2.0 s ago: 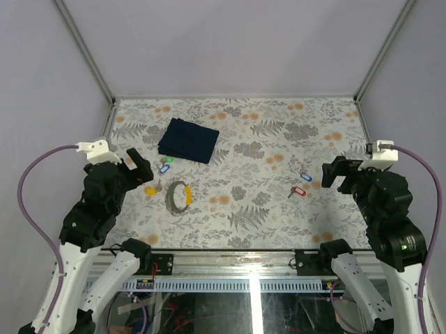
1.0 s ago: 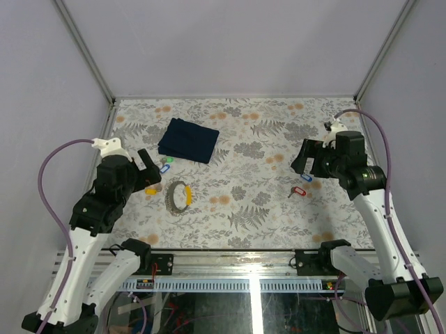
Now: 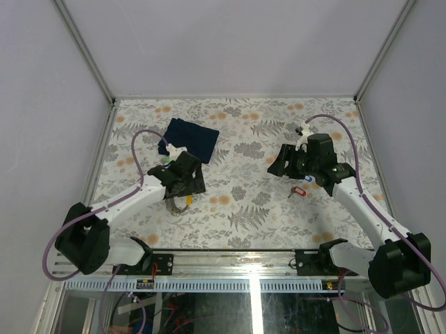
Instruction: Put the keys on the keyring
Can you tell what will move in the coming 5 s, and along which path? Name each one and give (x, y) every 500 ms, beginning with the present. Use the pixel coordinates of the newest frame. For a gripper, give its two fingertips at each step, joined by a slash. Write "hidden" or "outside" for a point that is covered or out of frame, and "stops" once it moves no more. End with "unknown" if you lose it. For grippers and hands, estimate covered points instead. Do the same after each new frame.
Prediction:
large metal keyring with yellow handle: (178, 198) (178, 198) (181, 198) (201, 198) (207, 198) (207, 198) (207, 198) (207, 198) (207, 198) (208, 197) (220, 188)
robot's left gripper: (178, 192)/(200, 188) (183, 197)/(204, 193) (188, 196)/(209, 192) (216, 191)/(237, 192) (188, 161)/(210, 158) (171, 160)/(195, 158) (161, 161)/(185, 157) (157, 160)/(180, 156) (155, 161)/(178, 156) (154, 162)/(176, 156) (151, 151)/(174, 146)
robot's right gripper: (269, 171)/(281, 173) (268, 175)/(280, 176) (267, 176)/(280, 176) (268, 178)/(280, 179) (257, 191)/(268, 190) (229, 183)/(236, 183) (216, 175)/(220, 176) (215, 179)/(219, 180) (211, 181)/(213, 181) (212, 180)/(212, 180) (223, 164)/(223, 164)

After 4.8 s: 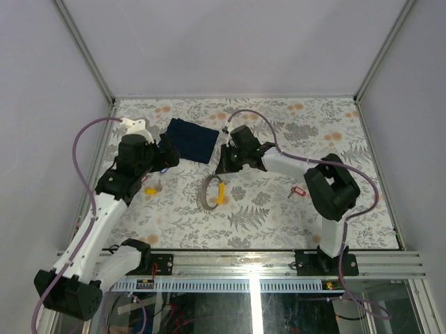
large metal keyring with yellow handle: (212, 192) (237, 180) (252, 176) (258, 172) (244, 186) (243, 180) (243, 174) (246, 168) (245, 173) (243, 179) (241, 177)
robot's left gripper: (155, 157)/(177, 152) (163, 153)/(184, 151) (174, 145)/(194, 152) (215, 141)/(229, 165) (225, 140)/(233, 165) (229, 153)/(230, 171) (235, 154)/(234, 168) (240, 159)/(239, 166) (243, 160)/(242, 164) stops
robot's right gripper: (218, 173)/(218, 173) (241, 155)/(241, 155) (257, 161)/(257, 161) (258, 168)/(258, 168) (250, 165)/(250, 165) (248, 164)/(248, 164) (247, 163)/(247, 163) (245, 160)/(245, 160) (244, 161)/(244, 161) (245, 163)/(245, 161) (253, 173)/(254, 166)

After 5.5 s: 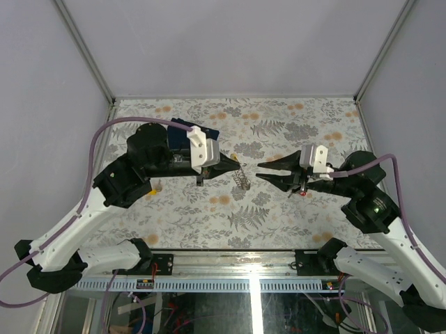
large metal keyring with yellow handle: (240, 173) (236, 178) (234, 178) (236, 181) (237, 186) (231, 195) (216, 207) (208, 213) (212, 204) (213, 201) (218, 214)
robot's left gripper: (240, 165)/(240, 165) (239, 171)/(239, 171) (237, 169)/(237, 169) (239, 171)/(239, 171) (240, 176)/(240, 176) (236, 192)/(236, 192) (220, 204)/(220, 204) (208, 210)/(208, 210) (207, 187)/(207, 187) (215, 195)/(215, 196) (217, 211)/(217, 212)
robot's right gripper: (256, 173)/(258, 165) (257, 174)/(259, 166) (251, 178)/(252, 170) (248, 177)/(249, 171) (249, 179)/(250, 172) (249, 185)/(250, 177) (238, 193)/(238, 185) (234, 209)/(233, 201) (229, 212)/(231, 197) (225, 206)/(228, 191) (224, 216)/(223, 204)

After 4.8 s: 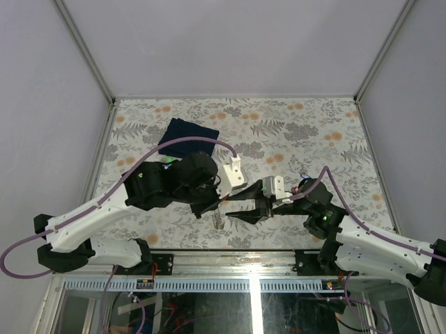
large metal keyring with yellow handle: (217, 212) (219, 218) (220, 214) (222, 210) (226, 207) (232, 206) (232, 207) (237, 207) (234, 208) (226, 213) (226, 211)
robot's left gripper: (217, 207)/(217, 207) (217, 213)/(217, 214) (217, 214)/(217, 214) (215, 204)/(216, 209) (219, 193)/(221, 201) (232, 197)/(232, 204) (236, 200)/(237, 201) (240, 196)/(240, 196) (238, 197)/(238, 197) (234, 202)/(234, 202) (222, 200)/(222, 204)
robot's right gripper: (226, 213)/(225, 199) (221, 216)/(221, 206) (219, 214)/(219, 211) (219, 205)/(219, 205) (231, 196)/(231, 196) (235, 196)/(235, 196) (235, 196)/(235, 196) (239, 198)/(238, 196) (239, 201)/(240, 193) (231, 201)/(231, 199) (232, 199)/(232, 199)

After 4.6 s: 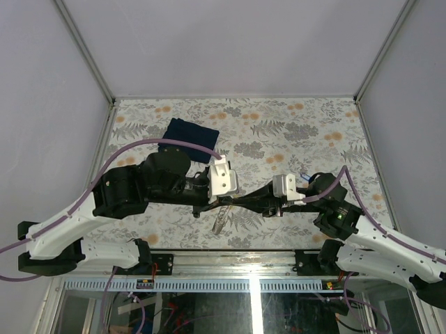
large metal keyring with yellow handle: (222, 216) (228, 210) (231, 212) (235, 208) (236, 208) (241, 207) (264, 206) (286, 202) (297, 192) (308, 194) (311, 196)
robot's left gripper: (233, 202)/(233, 202) (219, 199)/(220, 204) (227, 198)/(227, 203) (231, 201)/(231, 208) (228, 200)/(228, 207) (233, 195)/(234, 202) (234, 166)/(237, 170) (259, 169)/(262, 172) (285, 178)/(292, 180) (289, 175)/(302, 177) (282, 180)/(294, 182)
robot's right gripper: (231, 201)/(231, 201) (232, 199)/(232, 199) (233, 201)/(233, 201) (235, 202)/(235, 202) (238, 203)/(238, 203) (240, 202)/(240, 202) (265, 193)/(265, 193) (289, 191)/(289, 191) (304, 177)/(304, 177) (318, 177)/(318, 177) (321, 179)/(321, 179)

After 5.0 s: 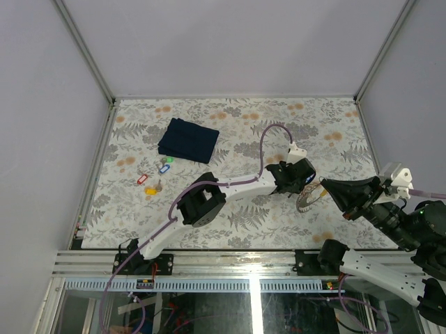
large metal keyring with yellow handle: (311, 196) (309, 196) (309, 196) (309, 197) (308, 197) (307, 198) (306, 198) (306, 198) (306, 198) (295, 201) (266, 207)
key with red tag: (297, 191) (297, 191) (297, 191) (291, 194) (287, 195) (287, 195) (287, 195) (287, 195) (281, 194) (269, 191) (243, 194)
robot's left gripper: (282, 180)/(294, 182) (287, 180)/(292, 181) (290, 182)/(290, 182) (279, 184)/(279, 184) (268, 185)/(272, 187) (283, 181)/(293, 185) (280, 182)/(285, 184) (281, 184)/(284, 185) (282, 185)/(282, 185) (273, 177)/(273, 177) (230, 183)/(231, 184)
robot's right gripper: (321, 179)/(321, 179) (319, 180)/(319, 180) (319, 181)/(319, 181) (318, 182)/(318, 182) (316, 182)/(316, 182) (315, 182)/(315, 182) (315, 183)/(315, 183) (314, 183)/(314, 183) (315, 183)/(315, 183) (301, 188)/(301, 188) (263, 198)/(263, 198)

